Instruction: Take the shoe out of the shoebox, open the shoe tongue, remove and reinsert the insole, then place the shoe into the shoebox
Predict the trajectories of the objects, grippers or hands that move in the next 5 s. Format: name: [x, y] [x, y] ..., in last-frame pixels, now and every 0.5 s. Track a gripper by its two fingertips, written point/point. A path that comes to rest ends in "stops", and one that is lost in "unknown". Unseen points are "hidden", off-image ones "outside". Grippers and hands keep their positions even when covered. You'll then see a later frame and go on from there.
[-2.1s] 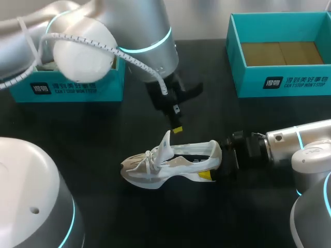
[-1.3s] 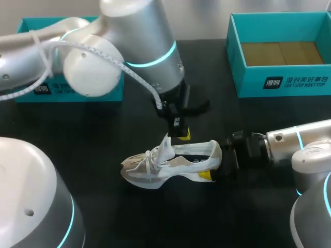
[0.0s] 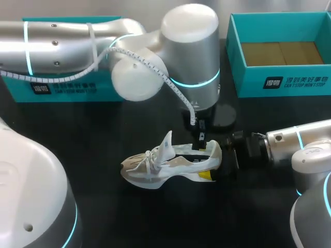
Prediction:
robot's left gripper: [202, 152]/[202, 153] [194, 158]/[194, 158] [190, 167]/[190, 167] [183, 173]/[183, 173] [178, 173]/[178, 178] [177, 167]/[177, 178] [178, 164]/[178, 176] [177, 159]/[178, 170] [178, 163]/[178, 166] [178, 159]/[178, 160] [177, 155]/[177, 156]

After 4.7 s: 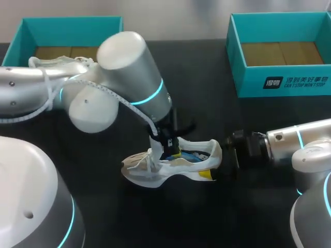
blue insole: [173, 161] [173, 158] [173, 155] [174, 153] [176, 152] [180, 153] [183, 153] [183, 153] [184, 149] [188, 149] [189, 149]
robot's left gripper: [178, 157]/[178, 158] [177, 153]/[178, 154] [171, 148]/[171, 149] [173, 149]/[173, 149] [183, 148]/[183, 149] [185, 140]/[187, 158] [189, 138]/[193, 159] [193, 145]/[197, 158] [196, 147]/[197, 148] [200, 142]/[201, 146] [201, 138]/[207, 158]

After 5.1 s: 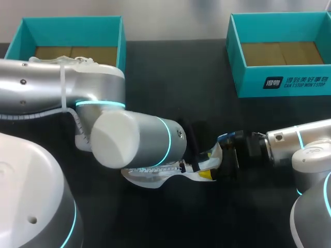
blue insole: [189, 149] [189, 149] [191, 146] [198, 140] [214, 123] [230, 102] [224, 87] [211, 76] [190, 73] [174, 74] [158, 75]
robot's left gripper: [201, 140]/[207, 157] [202, 141]/[207, 153] [207, 145]/[208, 147] [214, 133]/[215, 135] [233, 121]/[234, 122] [256, 100]/[257, 102] [258, 86]/[258, 88] [229, 72]/[229, 74] [210, 61]/[211, 63] [189, 65]/[189, 67] [178, 66]/[178, 67]

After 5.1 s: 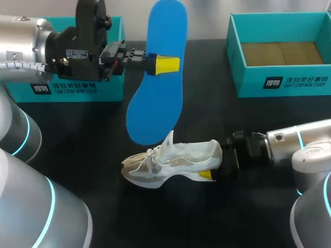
robot's right gripper: [199, 176]/[198, 156] [200, 177]/[199, 155] [213, 177]/[213, 155] [224, 169]/[225, 148] [223, 165]/[224, 145] [217, 166]/[221, 145] [215, 166]/[220, 144] [210, 170]/[214, 147] [209, 167]/[213, 143] [203, 157]/[206, 133] [198, 156]/[200, 134]

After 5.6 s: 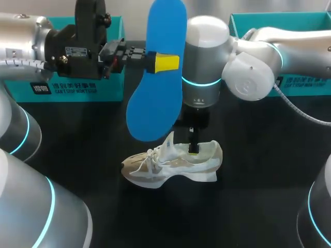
white and beige sneaker: [173, 165] [173, 163] [173, 162] [175, 154] [178, 147] [181, 140] [185, 137] [190, 138] [193, 139] [193, 140] [188, 150]
robot's right gripper: [193, 157]/[194, 139] [193, 156]/[193, 148] [191, 154]/[191, 153] [193, 148]/[193, 147] [200, 143]/[200, 142] [200, 144]/[201, 143] [206, 149]/[207, 148] [208, 152]/[209, 152] [209, 157]/[211, 157] [208, 162]/[209, 162] [203, 171]/[205, 171]

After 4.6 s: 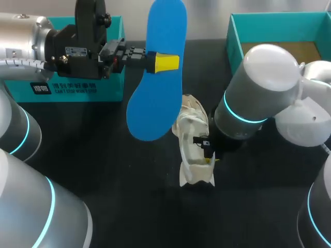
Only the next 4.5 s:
white and beige sneaker: [193, 140] [187, 150] [185, 149] stops
blue insole: [158, 72] [158, 72] [158, 72] [158, 72] [158, 72] [158, 72] [158, 72] [157, 71] [155, 65] [152, 59]
robot's left gripper: [178, 64]/[178, 66] [178, 64]/[178, 66] [178, 64]/[178, 66] [178, 64]/[178, 66] [178, 64]/[178, 66] [178, 64]/[178, 66] [178, 64]/[178, 66] [178, 64]/[178, 66] [177, 64]/[177, 65] [168, 57]/[168, 60]
robot's right gripper: [207, 162]/[209, 162] [201, 171]/[203, 171] [198, 170]/[200, 171] [196, 171]/[201, 171] [185, 163]/[210, 167] [198, 150]/[225, 156] [199, 137]/[224, 147] [209, 116]/[226, 134] [211, 112]/[223, 132] [216, 99]/[221, 122]

